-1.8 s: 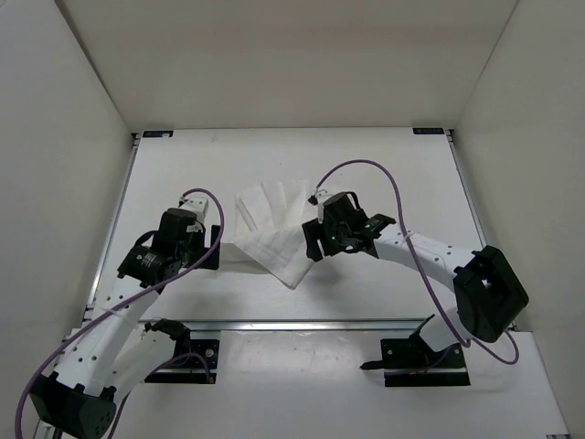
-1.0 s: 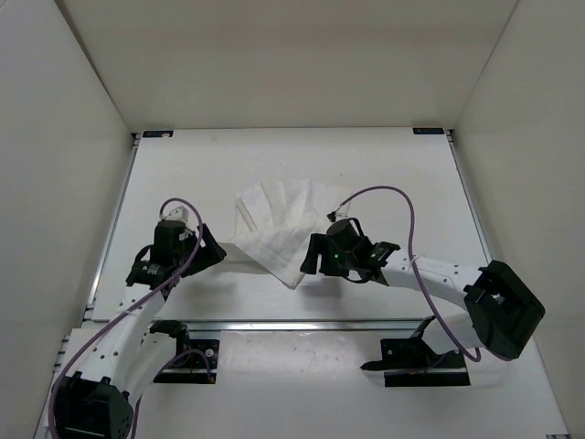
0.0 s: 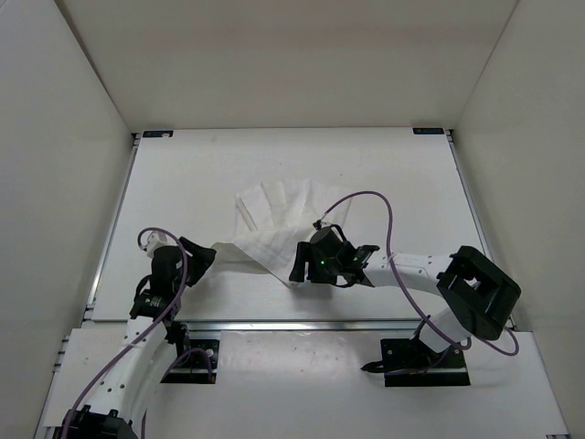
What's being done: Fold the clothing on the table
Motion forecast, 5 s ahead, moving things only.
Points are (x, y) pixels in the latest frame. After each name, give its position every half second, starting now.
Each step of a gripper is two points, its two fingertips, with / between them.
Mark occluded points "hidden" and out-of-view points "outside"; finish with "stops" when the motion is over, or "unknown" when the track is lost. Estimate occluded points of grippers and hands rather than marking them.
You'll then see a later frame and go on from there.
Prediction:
white pleated skirt: (283, 228) (283, 228) (297, 219) (333, 208) (333, 191) (317, 180) (320, 186) (319, 184) (323, 182) (272, 195) (265, 127)
robot's left gripper: (202, 263)/(214, 248) (205, 253)/(205, 253) (208, 201)/(208, 201) (210, 123)/(210, 123) (245, 179)/(254, 176) (263, 215)/(282, 217) (299, 219)/(321, 227) (317, 222)/(341, 230) (322, 217)/(322, 217) (250, 130)/(250, 130) (246, 94)/(246, 94)
robot's right gripper: (291, 279)/(309, 280) (287, 277)/(296, 277) (316, 234)/(316, 234) (358, 163)/(358, 163) (321, 144)/(321, 144) (331, 148)/(331, 148) (326, 149)/(326, 149) (323, 151)/(323, 151) (326, 157)/(326, 157) (347, 156)/(347, 156) (326, 113)/(326, 113)

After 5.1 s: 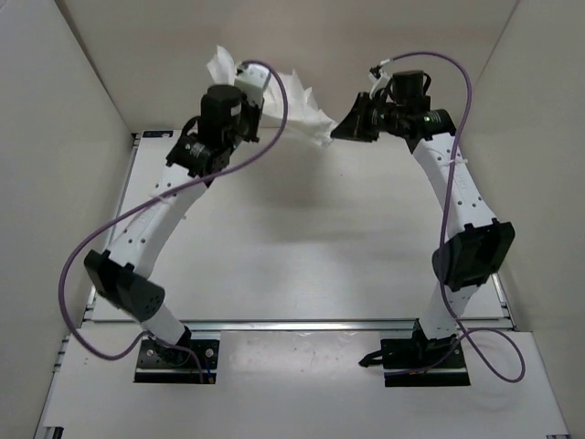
white pleated skirt: (269, 101) (292, 195) (292, 198) (292, 198) (292, 201) (292, 204) (293, 211) (300, 250) (294, 226) (293, 213) (298, 228)
robot's left gripper: (258, 113)/(258, 113) (236, 248)/(250, 249) (222, 261)/(241, 258) (223, 248)/(242, 244) (225, 241)/(243, 237) (240, 237)/(240, 237) (237, 237)/(237, 237) (239, 266)/(239, 266) (239, 222)/(239, 222) (242, 212)/(242, 212) (243, 231)/(243, 231)
robot's right gripper: (333, 136)/(333, 136) (349, 241)/(361, 244) (342, 255)/(354, 256) (340, 251)/(352, 251) (333, 247)/(342, 248) (335, 247)/(335, 247) (347, 247)/(348, 247) (362, 291)/(362, 291) (354, 231)/(354, 231) (354, 216)/(354, 216) (364, 247)/(364, 247)

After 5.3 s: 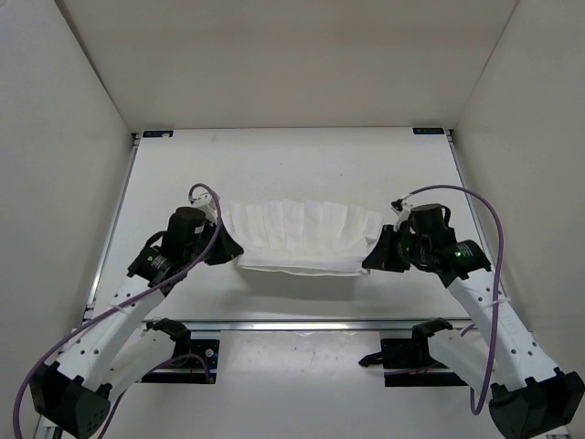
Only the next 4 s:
white pleated skirt: (302, 237) (297, 228) (299, 218) (298, 218) (307, 214) (306, 208) (288, 205) (283, 207) (282, 207)
robot's left gripper: (242, 245)/(242, 245) (240, 225)/(240, 225) (221, 193)/(236, 187) (219, 254)/(238, 247) (238, 243)/(244, 239) (263, 233)/(263, 233) (263, 231)/(263, 231) (251, 238)/(262, 230) (228, 243)/(249, 231)
robot's right gripper: (366, 265)/(366, 265) (354, 225)/(354, 225) (360, 193)/(372, 199) (361, 229)/(373, 237) (359, 223)/(361, 225) (364, 178)/(364, 178) (270, 203)/(270, 203) (266, 226)/(276, 222) (296, 206)/(308, 201)

